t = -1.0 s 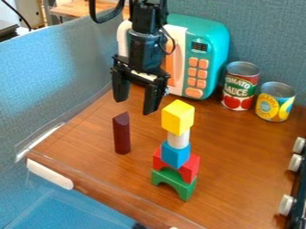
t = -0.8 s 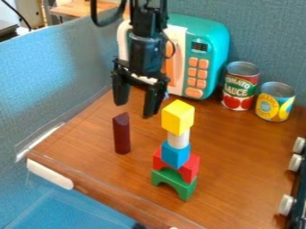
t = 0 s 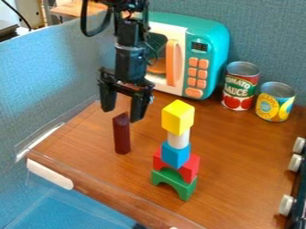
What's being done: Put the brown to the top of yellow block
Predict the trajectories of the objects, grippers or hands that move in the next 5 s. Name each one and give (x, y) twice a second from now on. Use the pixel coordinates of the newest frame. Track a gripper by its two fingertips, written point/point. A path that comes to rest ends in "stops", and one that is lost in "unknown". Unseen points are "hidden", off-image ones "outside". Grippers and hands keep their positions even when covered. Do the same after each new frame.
brown wooden block: (121, 133) (121, 134) (121, 135) (149, 89) (173, 50) (209, 8) (207, 31) (193, 66) (194, 76) (189, 80) (185, 80)
black robot gripper: (108, 110)/(135, 120) (111, 119)/(136, 128) (112, 124)/(129, 130) (138, 78)/(157, 82) (161, 38)/(182, 41) outside (192, 13)/(225, 17) (180, 50)/(209, 55) (181, 62)/(210, 67) (175, 65)/(203, 71) (171, 65)/(199, 70)

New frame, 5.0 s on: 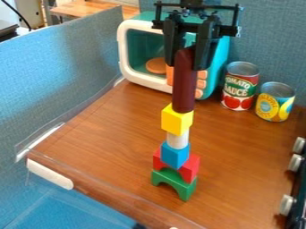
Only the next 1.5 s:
brown wooden block: (185, 80) (180, 79) (177, 78) (177, 78)
black robot gripper: (171, 65)/(199, 70) (166, 65)/(195, 69) (164, 59)/(195, 64) (165, 48)/(207, 52)

